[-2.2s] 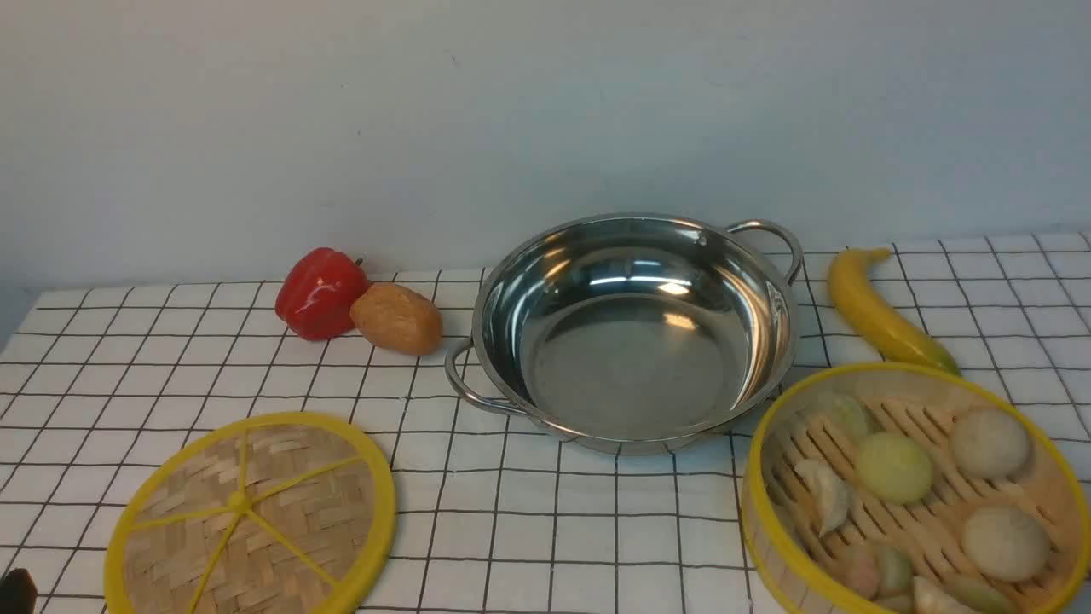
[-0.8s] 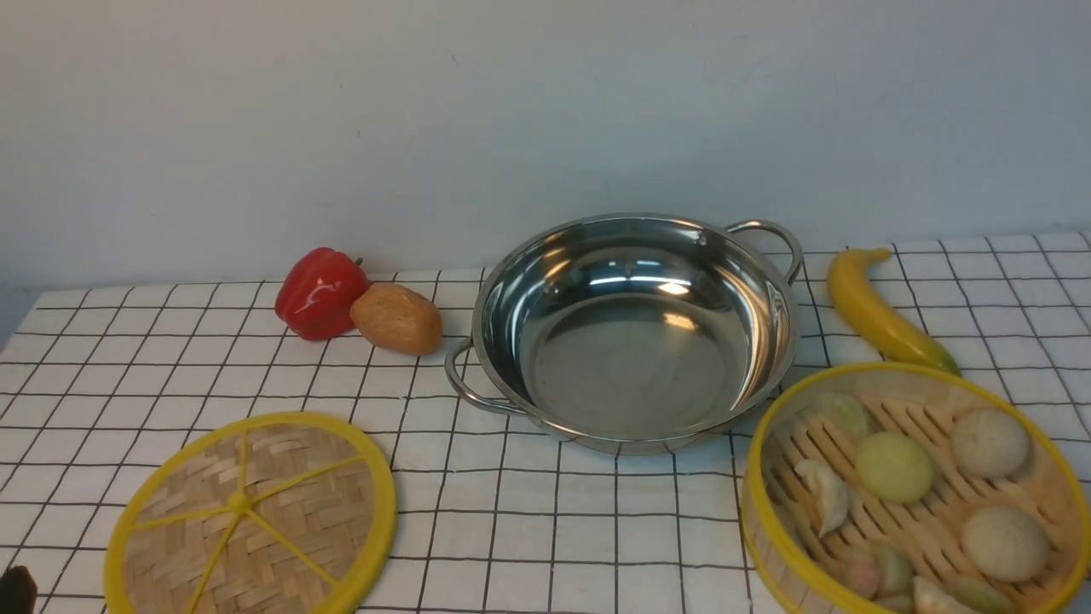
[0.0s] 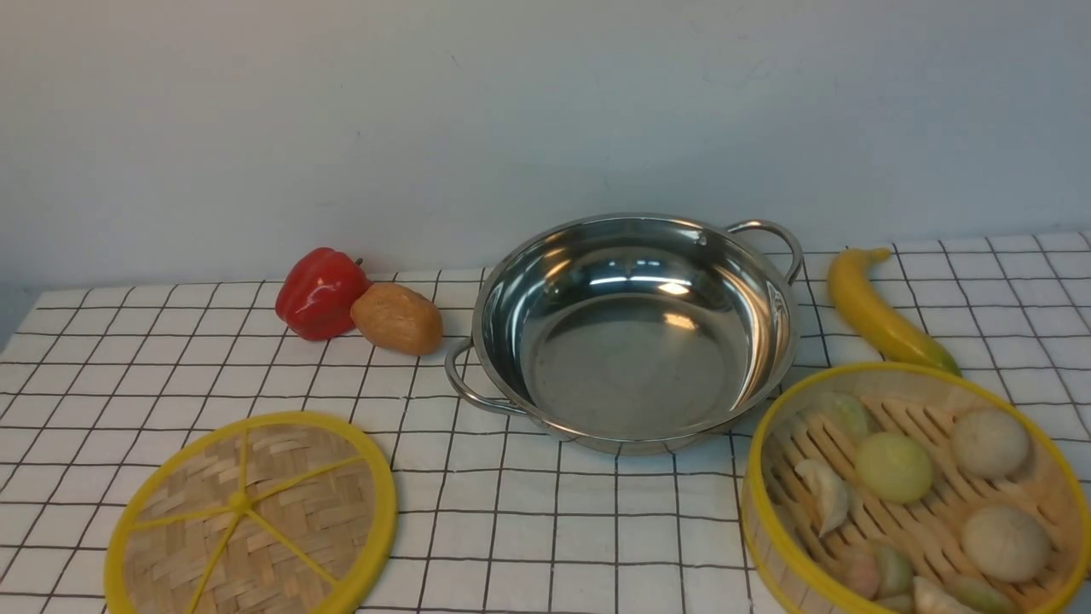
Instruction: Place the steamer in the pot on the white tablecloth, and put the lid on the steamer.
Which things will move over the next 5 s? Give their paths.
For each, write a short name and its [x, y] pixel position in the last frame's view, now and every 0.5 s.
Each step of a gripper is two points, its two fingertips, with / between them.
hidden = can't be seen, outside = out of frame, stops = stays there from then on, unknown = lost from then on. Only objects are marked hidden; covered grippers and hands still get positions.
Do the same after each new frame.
bamboo steamer with buns: [919, 507] [919, 507] [919, 507] [919, 507] [919, 507] [921, 508] [955, 529] [1001, 524] [924, 346] [743, 235] [648, 273]
robot's left gripper: outside outside outside [122, 536]/[164, 535] [142, 525]/[182, 524] [148, 517]/[188, 516] stops
robot's right gripper: outside outside outside outside [1087, 474]/outside [1055, 502]/outside outside outside outside [823, 167]/[833, 167] [759, 270]/[767, 270]

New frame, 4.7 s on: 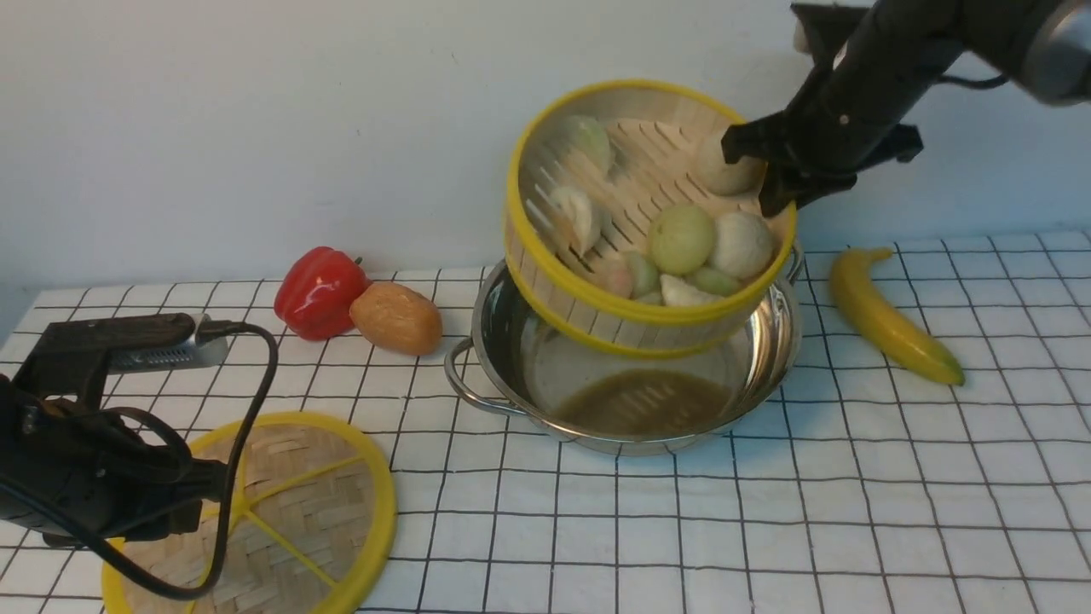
bamboo steamer with buns: [651, 218] [646, 309] [642, 314] [637, 320] stops
yellow-rimmed woven lid: [251, 524] [251, 524] [251, 524] [251, 524] [251, 524] [249, 523] [248, 522] [251, 440] [325, 362] [503, 320] [625, 286]
robot's left gripper: [153, 516]/[193, 514] [154, 515]/[194, 514] [154, 515]/[194, 513] [155, 514]/[194, 512] [166, 485]/[205, 483] [206, 492]/[241, 491] [225, 506]/[253, 505] [217, 472]/[234, 473] [382, 240]/[398, 245] [609, 240]/[622, 249] [622, 247]/[635, 256]
robot's right gripper: [770, 198]/[779, 198] [753, 289]/[761, 289] [745, 303]/[753, 303] [721, 298]/[751, 299] [726, 234]/[775, 234] outside outside outside outside outside outside

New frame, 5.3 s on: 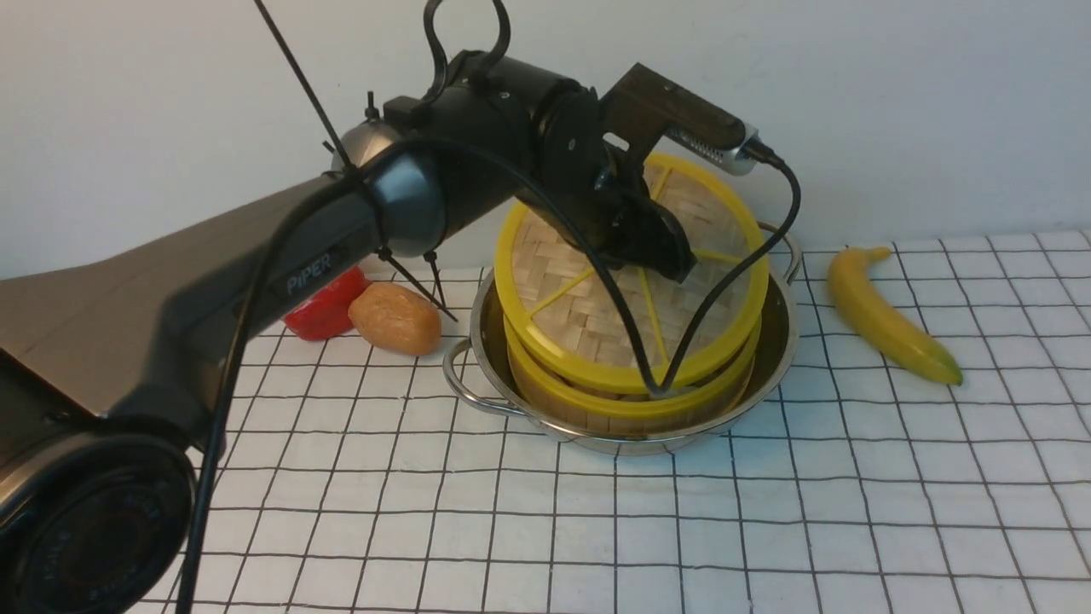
yellow-rimmed woven lid: [631, 275] [632, 288] [634, 302] [634, 308] stops
robot's left gripper: [627, 238]/[640, 247] [626, 263]/[639, 271] [633, 267]/[646, 275] [633, 266]/[646, 274] [626, 268]/[639, 277] [625, 269]/[638, 277] [571, 176]/[631, 214] [441, 114]/[441, 114] [213, 303]/[213, 303] [143, 468]/[143, 469] [144, 471]/[149, 473]

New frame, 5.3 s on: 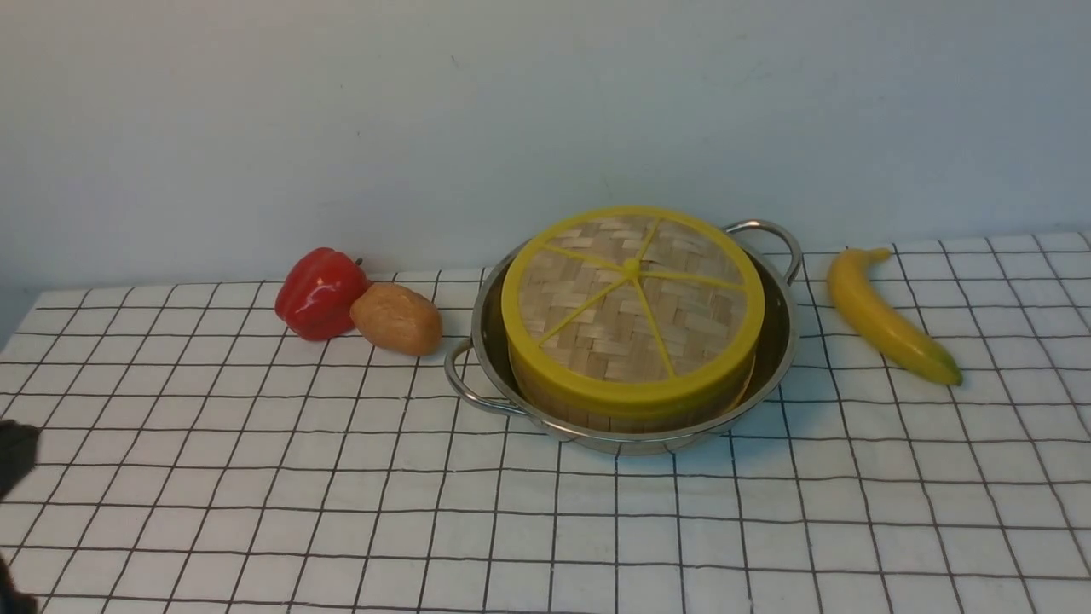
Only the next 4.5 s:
robot's left gripper: [15, 445]/[23, 448] outside outside outside outside outside outside outside stops

